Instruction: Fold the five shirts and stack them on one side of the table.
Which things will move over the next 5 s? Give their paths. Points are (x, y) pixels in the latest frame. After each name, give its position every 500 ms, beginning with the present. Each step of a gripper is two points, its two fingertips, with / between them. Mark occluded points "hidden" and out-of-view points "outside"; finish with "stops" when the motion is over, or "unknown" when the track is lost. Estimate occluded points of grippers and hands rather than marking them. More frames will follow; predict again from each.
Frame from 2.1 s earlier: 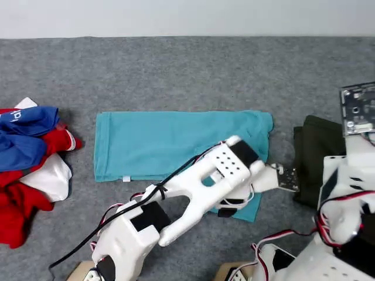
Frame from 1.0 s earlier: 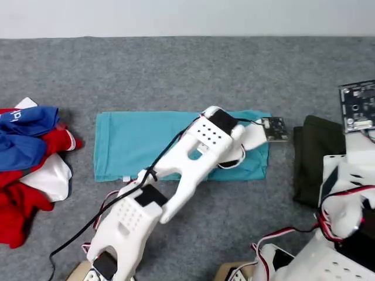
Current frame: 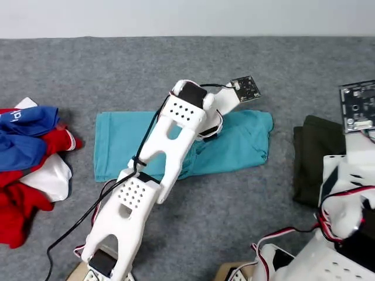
teal shirt: (180, 143) (180, 143) (180, 143) (180, 143) (172, 143) (170, 143) (193, 142) (204, 142) (211, 143) (212, 150) (212, 150)
left gripper: (210, 139)/(197, 133) (158, 121)/(141, 118) (112, 131)/(91, 131) (111, 146)/(93, 145) (97, 148)/(89, 148) (107, 141)/(101, 140) (170, 132)/(163, 130) (219, 140)/(213, 136) (241, 143)/(229, 135) (190, 116)/(178, 109) (137, 129)/(123, 125)
right gripper: (323, 199)/(334, 200) (323, 199)/(334, 200) (323, 199)/(334, 200) (323, 199)/(334, 200) (321, 203)/(332, 204) (318, 209)/(329, 210) (318, 209)/(329, 210) (313, 214)/(325, 215) (308, 221)/(319, 222) (313, 190)/(325, 190) (258, 145)/(269, 144)

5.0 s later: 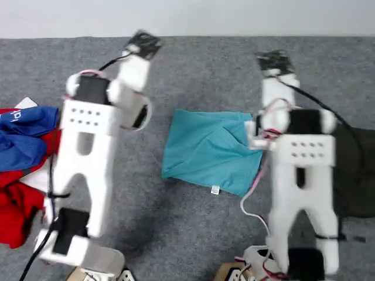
teal shirt: (212, 150) (212, 150) (212, 151) (212, 152) (212, 152) (212, 152) (212, 153) (212, 153) (212, 153) (213, 151) (215, 140)
left gripper: (137, 129)/(123, 125) (104, 136)/(88, 135) (105, 139)/(89, 137) stops
right gripper: (258, 145)/(269, 144) (214, 145)/(226, 141) (222, 159)/(233, 156) (230, 173)/(241, 170) (216, 167)/(226, 164) (224, 175)/(234, 172) (226, 197)/(236, 191) (239, 146)/(250, 145) (243, 142)/(256, 142) (247, 137)/(253, 136) (247, 118)/(254, 116)

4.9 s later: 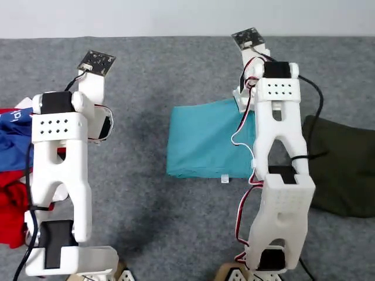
teal shirt: (215, 139) (214, 143) (214, 143) (216, 143) (216, 143) (215, 143) (213, 143) (228, 132) (234, 121) stops
left gripper: (105, 140)/(90, 139) (105, 140)/(90, 139) (96, 145)/(80, 143) (81, 160)/(63, 157) (78, 168)/(60, 164) (78, 168)/(60, 165) stops
right gripper: (248, 118)/(254, 117) (243, 118)/(257, 116) (244, 124)/(257, 123) (244, 127)/(256, 125) (245, 128)/(258, 127) (229, 149)/(245, 148) (223, 157)/(231, 155) (247, 139)/(253, 137) (258, 123)/(264, 119) (248, 121)/(260, 119) (238, 118)/(257, 118)

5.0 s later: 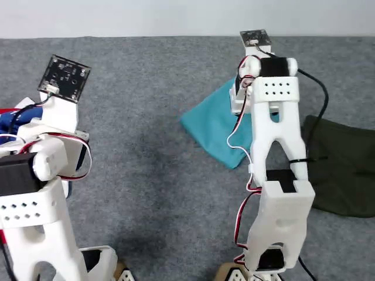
teal shirt: (234, 121) (234, 121) (234, 121) (233, 121) (255, 123) (282, 124) (310, 126) (328, 139) (341, 155) (345, 165) (345, 168)
left gripper: (79, 171)/(62, 166) (79, 172)/(62, 166) (70, 173)/(52, 168) stops
right gripper: (238, 118)/(257, 118) (224, 120)/(246, 126) (222, 125)/(243, 130) (224, 128)/(234, 131) (250, 127)/(256, 130) (281, 126)/(288, 128) (312, 125)/(319, 127) (341, 139)/(347, 141) (361, 158)/(368, 161) (362, 170)/(369, 173) (345, 169)/(356, 171)

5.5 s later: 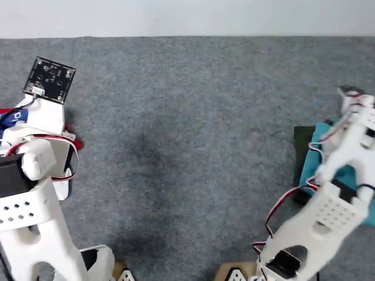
right gripper: (329, 167)/(343, 170) (316, 148)/(330, 150) (317, 143)/(330, 145) (323, 142)/(336, 145) (327, 142)/(339, 145) (328, 144)/(338, 147) (323, 138)/(332, 141) (318, 134)/(329, 137) (317, 146)/(329, 149) (317, 172)/(329, 175) (300, 188)/(312, 191)

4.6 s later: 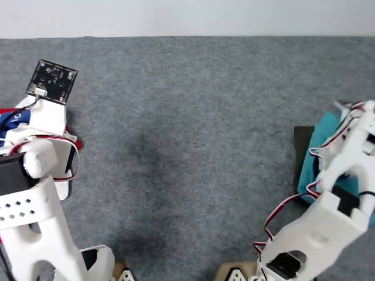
left gripper: (69, 174)/(51, 169) (69, 174)/(51, 169) (69, 174)/(51, 169) (69, 174)/(51, 169) (69, 174)/(51, 169) (68, 174)/(51, 169) (68, 173)/(51, 169) (64, 172)/(47, 168) (44, 162)/(29, 158) (29, 142)/(15, 140) (27, 135)/(15, 132)
right gripper: (316, 179)/(329, 181) (295, 191)/(308, 194) (339, 166)/(352, 170) (349, 169)/(361, 173) (359, 175)/(370, 179) (367, 188)/(374, 192) (356, 187)/(367, 191) (321, 183)/(334, 187) (301, 201)/(315, 205) (298, 204)/(312, 208) (296, 203)/(309, 205)

